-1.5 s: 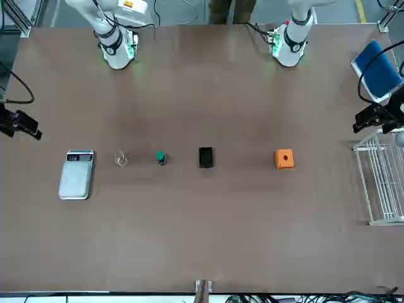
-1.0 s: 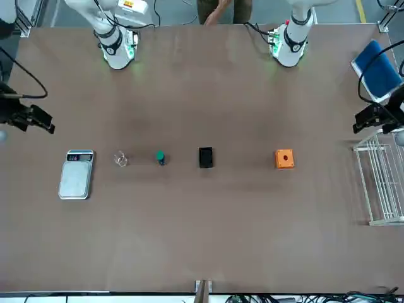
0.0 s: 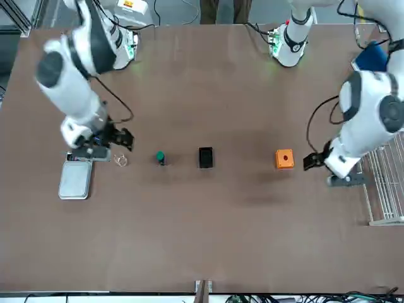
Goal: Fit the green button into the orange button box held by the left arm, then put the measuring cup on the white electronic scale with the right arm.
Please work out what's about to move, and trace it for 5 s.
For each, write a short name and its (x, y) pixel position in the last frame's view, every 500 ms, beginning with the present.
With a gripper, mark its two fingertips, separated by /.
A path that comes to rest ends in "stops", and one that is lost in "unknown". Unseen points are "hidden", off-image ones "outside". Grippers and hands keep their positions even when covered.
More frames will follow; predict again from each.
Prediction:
green push button: (161, 158) (161, 158) (161, 158) (161, 158) (161, 158) (161, 158) (161, 158) (161, 158) (161, 160) (178, 150) (203, 143)
left gripper: (131, 151)/(133, 141) (144, 157)/(148, 146) (157, 162)/(162, 151) (163, 165)/(169, 153) (163, 165)/(169, 153) (163, 164)/(169, 153) (162, 164)/(169, 153) (162, 163)/(168, 154) (163, 163)/(167, 157) (180, 153)/(184, 148) (205, 146)/(210, 140)
right gripper: (305, 170)/(304, 160) (296, 169)/(295, 159) (288, 168)/(287, 158) (279, 166)/(277, 155) (276, 164)/(275, 154) (277, 163)/(275, 153) stops

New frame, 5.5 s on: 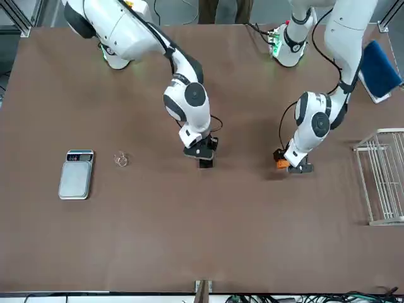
orange button box: (285, 158) (285, 159) (288, 164) (290, 169) (288, 171) (282, 170) (272, 171) (257, 168) (240, 163) (225, 158) (215, 154)
left gripper: (208, 151)/(212, 146) (208, 154)/(212, 148) (208, 155)/(212, 149) (208, 155)/(212, 150) (208, 156)/(212, 150) (206, 158)/(215, 149) (206, 163)/(214, 152) (174, 160)/(180, 148) (134, 155)/(138, 143) (91, 142)/(93, 131) (56, 123)/(58, 114)
right gripper: (278, 162)/(276, 152) (278, 162)/(277, 154) (281, 166)/(279, 157) (283, 171)/(282, 161) (280, 173)/(278, 164) (274, 173)/(272, 163) (264, 174)/(263, 164) (249, 170)/(247, 160) (232, 165)/(230, 155) (218, 160)/(220, 151) (208, 157)/(218, 150)

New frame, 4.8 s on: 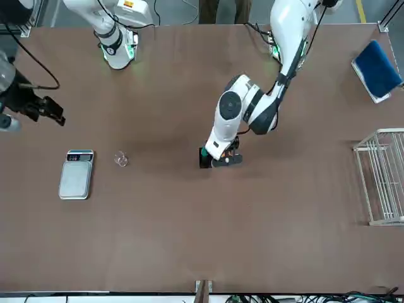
orange button box: (218, 155) (209, 153) (208, 152) (208, 150) (207, 149) (207, 150) stops
left gripper: (62, 126)/(64, 117) (46, 118)/(48, 110) (71, 135)/(73, 126) (95, 152)/(98, 142) (120, 169)/(123, 158) (124, 169)/(126, 158) (127, 167)/(129, 156) stops
right gripper: (211, 158)/(220, 150) (203, 155)/(214, 151) (202, 154)/(214, 150) (201, 152)/(214, 150) (200, 150)/(214, 149) (200, 151)/(214, 150) stops

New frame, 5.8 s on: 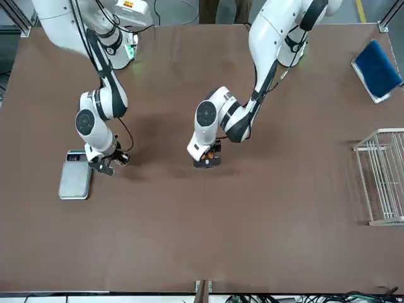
clear measuring cup: (122, 160) (122, 159) (122, 159) (114, 160) (95, 162) (75, 165) (70, 173) (70, 178) stops
left gripper: (124, 163)/(128, 157) (125, 162)/(128, 156) (125, 162)/(128, 156) (117, 162)/(119, 156) (97, 163)/(99, 157) (78, 165)/(80, 159) (72, 173)/(74, 167) (72, 177)/(74, 171) stops

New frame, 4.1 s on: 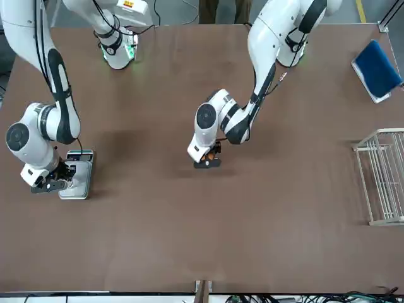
left gripper: (72, 179)/(74, 172) (72, 179)/(74, 172) (72, 180)/(75, 172) (73, 180)/(75, 170) (73, 180)/(76, 169) (73, 180)/(75, 169) (71, 178)/(72, 167) (68, 175)/(69, 163) (61, 164)/(62, 154) (52, 150)/(54, 142) (49, 149)/(51, 142)

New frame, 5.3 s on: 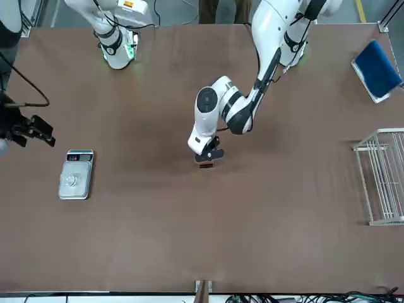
left gripper: (53, 146)/(55, 139) (54, 142)/(56, 135) (50, 141)/(52, 133) (46, 141)/(48, 134) stops

